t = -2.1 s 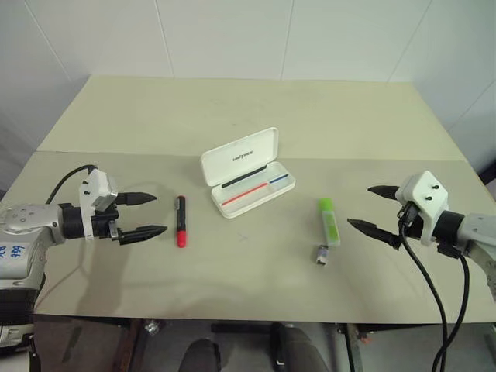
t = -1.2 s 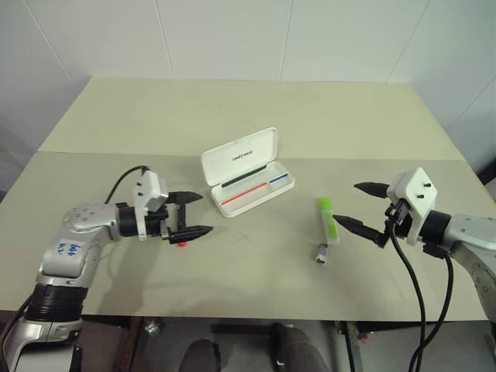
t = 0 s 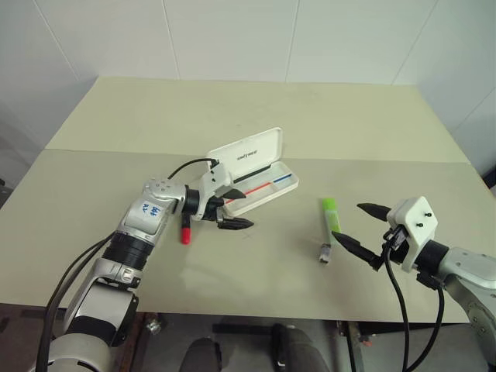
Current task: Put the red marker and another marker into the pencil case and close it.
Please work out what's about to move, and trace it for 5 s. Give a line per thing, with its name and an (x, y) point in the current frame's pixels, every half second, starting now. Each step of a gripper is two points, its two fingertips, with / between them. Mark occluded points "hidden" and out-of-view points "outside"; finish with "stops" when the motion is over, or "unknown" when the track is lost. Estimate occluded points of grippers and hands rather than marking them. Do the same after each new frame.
white pencil case: (251, 172) (251, 172) (253, 171) (258, 170) (250, 186) (251, 205) (257, 211) (258, 208) (258, 207) (255, 209) (252, 209)
left gripper: (246, 197)/(254, 224) (251, 202)/(258, 227) (251, 202)/(254, 211) (246, 201)/(249, 208) (234, 219)/(236, 226) (233, 237)/(235, 244) (236, 243)/(238, 250) (242, 236)/(241, 256) (240, 230)/(239, 267) (212, 222)/(222, 254) (173, 211)/(199, 232)
right gripper: (357, 205)/(332, 232) (358, 204)/(332, 230) (358, 201)/(332, 228) (359, 201)/(334, 228) (362, 203)/(338, 232) (355, 213)/(334, 246) (360, 214)/(342, 252) (360, 210)/(340, 247) (354, 207)/(335, 244) (346, 203)/(330, 241) (339, 200)/(326, 237)

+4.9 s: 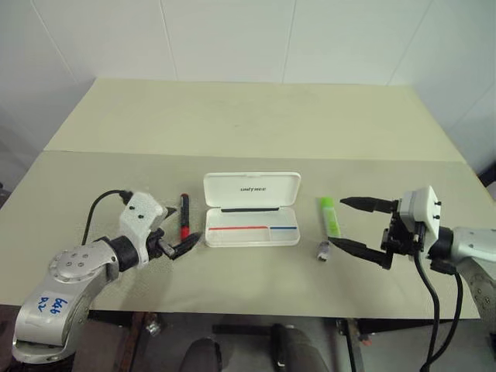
black marker with red cap: (184, 219) (184, 219) (169, 205) (154, 191) (139, 167) (207, 168) (256, 189) (257, 205) (258, 212) (257, 215) (257, 217)
left gripper: (177, 209)/(201, 232) (157, 218)/(188, 228) (149, 206)/(173, 212) (141, 193)/(158, 197) (133, 172)/(144, 174) (196, 169)/(203, 177) (243, 187)/(246, 197) (249, 201)/(251, 211) (253, 205)/(256, 220) (255, 203)/(260, 231) (254, 201)/(260, 239)
right gripper: (339, 201)/(327, 238) (335, 197)/(324, 234) (336, 197)/(324, 234) (337, 198)/(325, 234) (339, 198)/(327, 233) (346, 191)/(330, 227) (351, 190)/(333, 226) (353, 192)/(333, 226) (352, 195)/(330, 226) (347, 200)/(322, 225) (339, 204)/(312, 224)

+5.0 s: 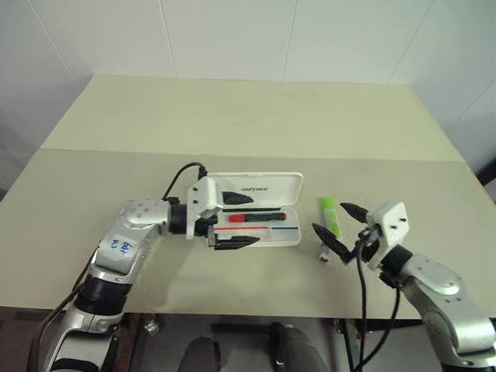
green highlighter: (331, 220) (331, 220) (331, 215) (336, 191) (325, 215) (255, 231) (233, 230) (231, 230) (232, 232) stops
left gripper: (254, 201)/(260, 239) (225, 203)/(228, 245) (199, 192)/(204, 234) (184, 192)/(188, 234) (169, 194)/(174, 236) (166, 205)/(167, 248) (163, 208)/(164, 253) (159, 211)/(160, 257) (159, 209)/(161, 255) (161, 207)/(163, 253) (169, 204)/(171, 250)
right gripper: (339, 204)/(312, 224) (342, 210)/(314, 221) (339, 210)/(320, 215) (337, 184)/(322, 191) (322, 205)/(314, 220) (254, 222)/(253, 239) (231, 222)/(230, 238) (229, 220)/(229, 237) (229, 225)/(229, 240) (229, 214)/(231, 249) (258, 208)/(253, 246)

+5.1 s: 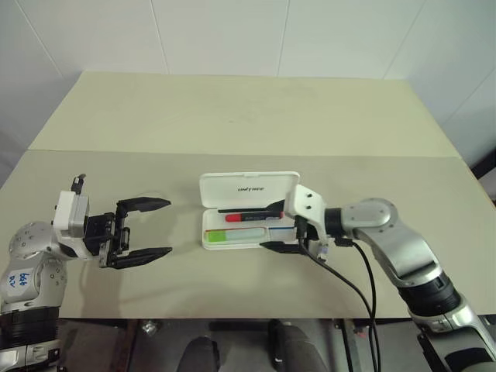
small eraser in purple sleeve: (320, 250) (320, 250) (320, 250) (320, 250) (320, 250) (318, 241) (316, 228) (313, 216) (292, 224) (281, 231) (279, 234)
left gripper: (171, 203)/(173, 249) (185, 202)/(185, 247) (194, 194)/(193, 236) (194, 199)/(192, 240) (194, 202)/(193, 244) (194, 202)/(193, 244) (193, 202)/(192, 244) (193, 202)/(192, 244) (192, 209)/(190, 254) (189, 215)/(188, 260) (189, 213)/(188, 259)
right gripper: (265, 208)/(259, 244) (317, 214)/(298, 242) (330, 232)/(304, 255) (334, 236)/(308, 258) (332, 232)/(304, 247) (324, 226)/(304, 239) (316, 219)/(303, 230) (307, 212)/(301, 220) (285, 219)/(281, 226) (275, 221)/(271, 235) (275, 207)/(271, 242)

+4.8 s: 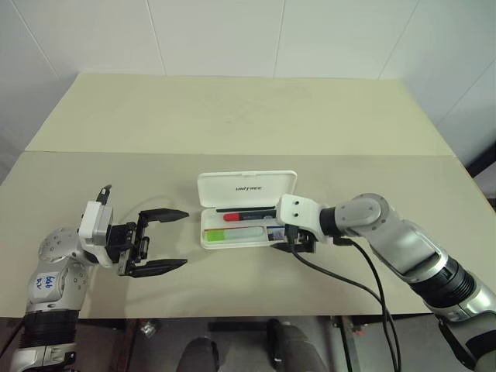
white pencil case: (248, 210) (248, 210) (248, 210) (248, 210) (251, 209) (256, 209) (256, 220) (255, 225) stops
left gripper: (189, 215)/(188, 260) (190, 212)/(189, 258) (188, 194)/(188, 237) (178, 153)/(186, 188) (189, 149)/(190, 153) (219, 168)/(220, 172) (223, 190)/(224, 194) (227, 215)/(226, 219) (230, 231)/(228, 234) (236, 222)/(234, 226) (222, 197)/(222, 216)
right gripper: (274, 211)/(270, 246) (278, 202)/(272, 236) (301, 197)/(288, 233) (314, 188)/(298, 224) (326, 184)/(308, 220) (332, 184)/(314, 220) (348, 185)/(333, 222) (369, 176)/(360, 216) (375, 169)/(370, 211) (367, 171)/(363, 213) (358, 174)/(355, 216)

